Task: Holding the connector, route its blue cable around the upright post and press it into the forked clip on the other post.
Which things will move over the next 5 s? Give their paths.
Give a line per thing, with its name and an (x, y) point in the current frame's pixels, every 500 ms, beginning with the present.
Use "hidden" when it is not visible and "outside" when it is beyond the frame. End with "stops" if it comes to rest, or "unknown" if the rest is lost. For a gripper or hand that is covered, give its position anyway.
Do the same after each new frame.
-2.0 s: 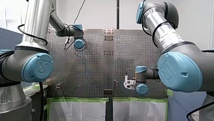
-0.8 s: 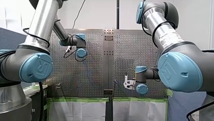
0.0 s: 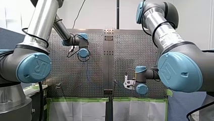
robot's left gripper: (85, 52) (84, 52) (83, 56) (82, 63) (85, 64) (85, 64) (86, 69) (85, 69) (85, 67) (82, 69) (82, 74)

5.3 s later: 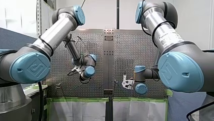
robot's left gripper: (83, 78) (86, 84) (89, 84) (89, 84) (91, 86) (96, 87) (99, 85) (101, 86) (102, 86) (106, 86) (108, 85)
robot's right gripper: (133, 81) (133, 81) (133, 81) (133, 81) (133, 81) (133, 81) (134, 81) (131, 80) (135, 81) (137, 81) (137, 82)

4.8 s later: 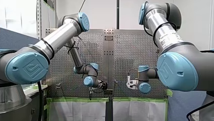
robot's left gripper: (107, 87) (107, 84) (108, 84) (108, 83) (109, 83) (106, 82) (103, 82) stops
robot's right gripper: (137, 82) (136, 81) (133, 81) (135, 86) (133, 87) (133, 86) (132, 85) (130, 86) stops

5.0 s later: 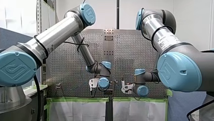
robot's left gripper: (105, 82) (107, 82) (108, 83) (109, 83) (110, 84) (110, 85) (109, 85) (109, 86) (108, 88) (108, 85) (107, 83)
robot's right gripper: (130, 86) (131, 86) (132, 84) (134, 84) (134, 84) (135, 83) (136, 83) (137, 82) (137, 83) (138, 83) (140, 82)

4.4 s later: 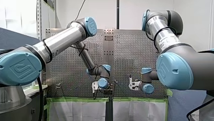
robot's left gripper: (107, 86) (107, 83) (107, 83) (107, 83) (106, 83) (106, 83) (105, 83) (105, 82) (104, 82) (104, 82) (105, 84)
robot's right gripper: (137, 83) (139, 82) (141, 82) (141, 86) (141, 84) (141, 84) (142, 87) (143, 87) (144, 85) (143, 85) (141, 85)

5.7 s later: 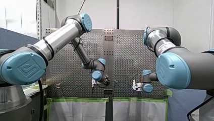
robot's left gripper: (108, 83) (111, 85) (112, 85) (115, 85) (115, 85) (114, 82) (111, 75) (107, 71) (105, 67) (102, 65) (99, 62)

